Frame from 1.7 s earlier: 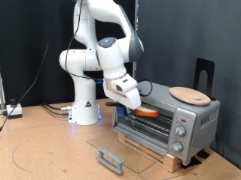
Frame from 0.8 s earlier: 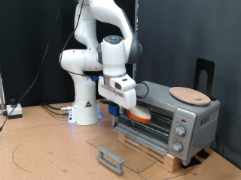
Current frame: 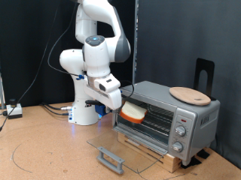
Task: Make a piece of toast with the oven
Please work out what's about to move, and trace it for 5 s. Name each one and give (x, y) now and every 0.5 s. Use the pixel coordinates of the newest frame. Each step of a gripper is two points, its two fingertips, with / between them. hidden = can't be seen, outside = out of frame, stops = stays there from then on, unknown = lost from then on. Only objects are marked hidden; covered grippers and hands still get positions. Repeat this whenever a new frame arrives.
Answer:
slice of bread: (133, 112) (135, 112) (142, 113) (149, 114) (151, 115) stops
black spatula with blue grip block: (106, 109) (106, 108) (113, 108) (122, 110) (117, 113) (106, 114) (104, 103) (102, 87) (112, 81) (127, 80) (139, 77)
gripper: (106, 111)/(100, 108) (103, 110)/(97, 106) (113, 110)/(108, 106) (124, 113)/(119, 109) (120, 115)/(115, 112) (102, 118)/(98, 114) (103, 107)/(100, 104) (101, 88)/(98, 86) (110, 84)/(106, 82) (128, 82)/(123, 80) (140, 79)/(135, 77)

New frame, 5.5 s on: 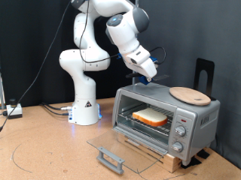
black spatula with blue grip block: (146, 78) (151, 80) (155, 81) stops
gripper: (148, 80)/(143, 78) (157, 83)/(153, 81) (162, 83)/(153, 78) (162, 74)/(154, 70) (160, 70)/(150, 68) (145, 75)/(138, 71) (128, 79)/(124, 75) (110, 82)/(108, 74) (106, 83)/(104, 74) (106, 83)/(105, 72) (103, 83)/(107, 67)

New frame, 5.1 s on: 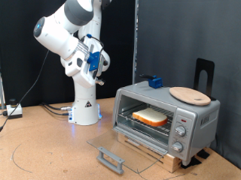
glass oven door with grey handle: (126, 151) (126, 151) (126, 151) (126, 151) (126, 151) (126, 151) (126, 151) (126, 150) (127, 146) (132, 133) (139, 123)
gripper: (103, 82)/(106, 65) (90, 89)/(97, 70) (90, 89)/(96, 69) (79, 109)/(89, 90) (76, 119)/(87, 99) (70, 140)/(83, 123) (71, 155)/(84, 138) (87, 152)/(97, 135) (98, 137)/(105, 119) (103, 117)/(105, 98) (109, 106)/(109, 86)

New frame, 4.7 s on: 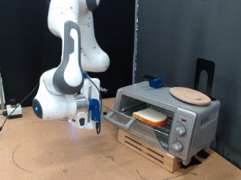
glass oven door with grey handle: (134, 128) (140, 122) (145, 117) stops
gripper: (105, 112)/(106, 93) (111, 102)/(111, 83) (118, 95)/(120, 76) (111, 103)/(118, 86) (106, 108)/(115, 91) (119, 101)/(124, 81) (124, 108)/(132, 87) (131, 110)/(137, 88) (138, 110)/(144, 87) (140, 130)/(149, 107) (143, 133)/(149, 110)

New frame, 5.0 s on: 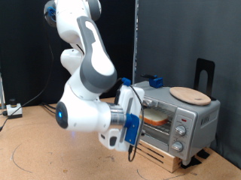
gripper: (143, 133)/(149, 110) (145, 153)/(152, 131) (155, 160)/(161, 138) (169, 157)/(173, 135) (171, 157)/(175, 135) (175, 151)/(177, 140) (176, 148)/(177, 143) (175, 149)/(176, 145) (172, 155)/(175, 142) (171, 159)/(176, 139) (171, 159)/(176, 138)

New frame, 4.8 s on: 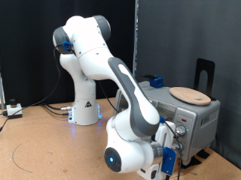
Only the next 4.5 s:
gripper: (171, 159)/(176, 138) (172, 156)/(175, 141) (174, 149)/(175, 146) (175, 149)/(175, 146) (175, 149)/(175, 146) (175, 149)/(175, 147) (175, 149)/(175, 147) (175, 151)/(175, 147) (176, 158)/(175, 142) (154, 154)/(157, 131)

